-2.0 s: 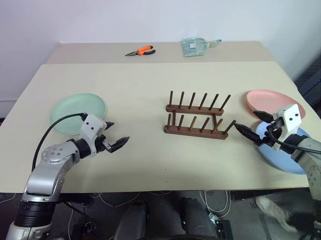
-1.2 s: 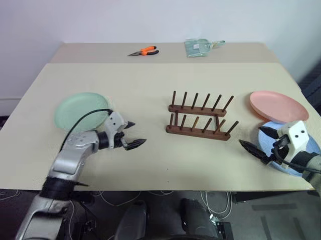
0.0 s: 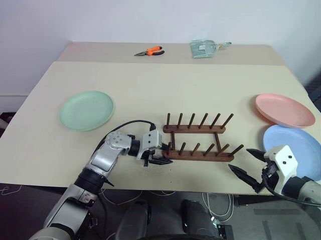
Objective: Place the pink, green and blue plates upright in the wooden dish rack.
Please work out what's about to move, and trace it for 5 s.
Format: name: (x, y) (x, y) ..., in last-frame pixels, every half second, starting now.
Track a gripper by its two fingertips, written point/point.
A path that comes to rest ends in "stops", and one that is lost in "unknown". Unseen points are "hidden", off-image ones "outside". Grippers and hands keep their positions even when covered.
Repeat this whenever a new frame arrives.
wooden dish rack: (198, 140) (196, 139) (190, 118) (187, 109) stops
pink plate: (278, 107) (278, 107) (278, 107) (278, 107) (278, 107) (269, 72) (248, 44) (223, 71) (222, 79) (221, 87) (220, 92)
blue plate: (293, 152) (293, 152) (288, 149) (288, 149) (288, 149) (284, 150) (282, 150) (282, 150) (283, 151) stops
left gripper: (173, 161)/(171, 148) (165, 175)/(164, 173) (174, 144)/(172, 142) (161, 127)/(160, 125) (174, 137)/(173, 134) (170, 135)/(168, 133) (162, 133)/(161, 131) (156, 134)/(154, 131) (123, 130)/(121, 127) (91, 127)/(88, 123) (73, 125)/(70, 123)
right gripper: (228, 164)/(246, 149) (218, 173)/(220, 171) (210, 135)/(213, 134) (212, 132)/(223, 122) (260, 122)/(267, 115) (256, 85)/(262, 81) (245, 49)/(250, 48) (218, 67)/(223, 65) (192, 84)/(201, 71) (166, 101)/(178, 78) (152, 116)/(166, 88)

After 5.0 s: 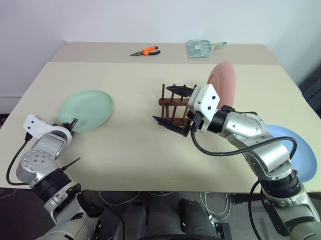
pink plate: (220, 92) (214, 91) (216, 91) (214, 91) (214, 91) (218, 91) (219, 91) (219, 91) (219, 91) (215, 90) (214, 90)
green plate: (86, 111) (148, 70) (147, 71) (167, 67) (189, 70) (193, 87) (194, 91) (194, 91) (194, 91) (191, 90) (190, 90)
blue plate: (285, 152) (279, 149) (279, 149) (279, 149) (279, 149) (283, 151) (284, 151) (287, 145) (251, 31) (184, 43) (165, 81)
left gripper: (73, 125)/(70, 123) (120, 67)/(119, 64) (115, 49)/(113, 46) (112, 70)/(106, 66) (142, 125)/(133, 118) (151, 130)/(143, 122) (177, 148)/(172, 135) (179, 149)/(174, 135) (157, 132)/(150, 120) (145, 127)/(137, 117) (142, 127)/(134, 117)
right gripper: (152, 116)/(166, 88) (147, 115)/(150, 88) (151, 104)/(149, 98) (165, 89)/(166, 86) (182, 77)/(187, 76) (224, 47)/(247, 35) (236, 125)/(257, 119) (251, 143)/(260, 139) (248, 28)/(255, 28) (184, 23)/(188, 23) (163, 48)/(169, 48)

